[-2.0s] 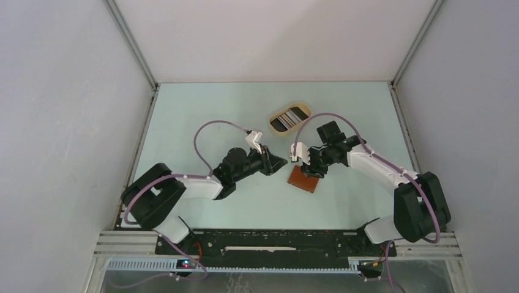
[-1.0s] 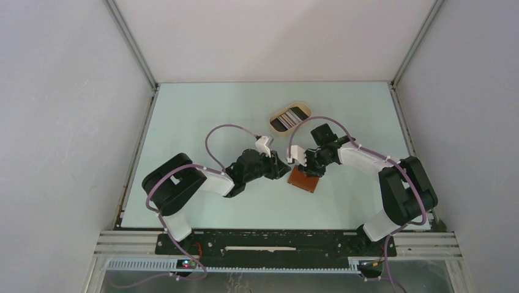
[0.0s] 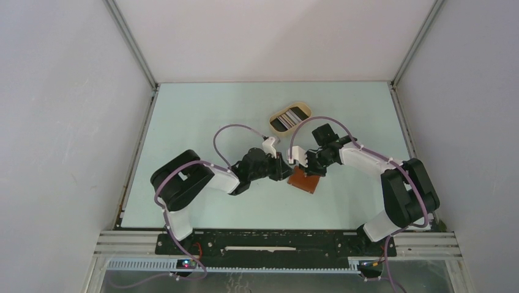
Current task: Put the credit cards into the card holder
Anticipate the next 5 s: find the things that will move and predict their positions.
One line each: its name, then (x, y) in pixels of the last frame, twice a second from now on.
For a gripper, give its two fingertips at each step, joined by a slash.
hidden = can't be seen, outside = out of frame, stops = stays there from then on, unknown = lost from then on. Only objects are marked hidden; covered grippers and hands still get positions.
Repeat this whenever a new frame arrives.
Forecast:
robot's left gripper: (293, 171)/(294, 171) (297, 173)/(297, 173) (297, 174)/(297, 174) (299, 174)/(299, 174) (306, 171)/(306, 171) stops

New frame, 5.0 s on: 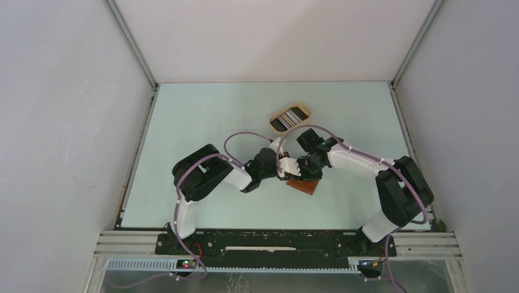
robot's left gripper: (304, 174)/(304, 174) (304, 174)/(304, 174) (304, 174)/(304, 174) (304, 174)/(304, 174) (303, 174)/(303, 174) (302, 174)/(302, 174) (298, 173)/(299, 173) (284, 157)/(287, 157) (240, 143)/(258, 153) (230, 155)/(246, 165) (220, 156)/(238, 165)
robot's right gripper: (308, 180)/(307, 177) (310, 179)/(309, 174) (306, 174)/(306, 174) (306, 176)/(306, 176) (305, 176)/(305, 176) (304, 176)/(304, 176) (304, 176)/(304, 175) (314, 167)/(315, 156) (329, 156)/(344, 137) (334, 145)/(353, 129) (335, 145)/(354, 131)

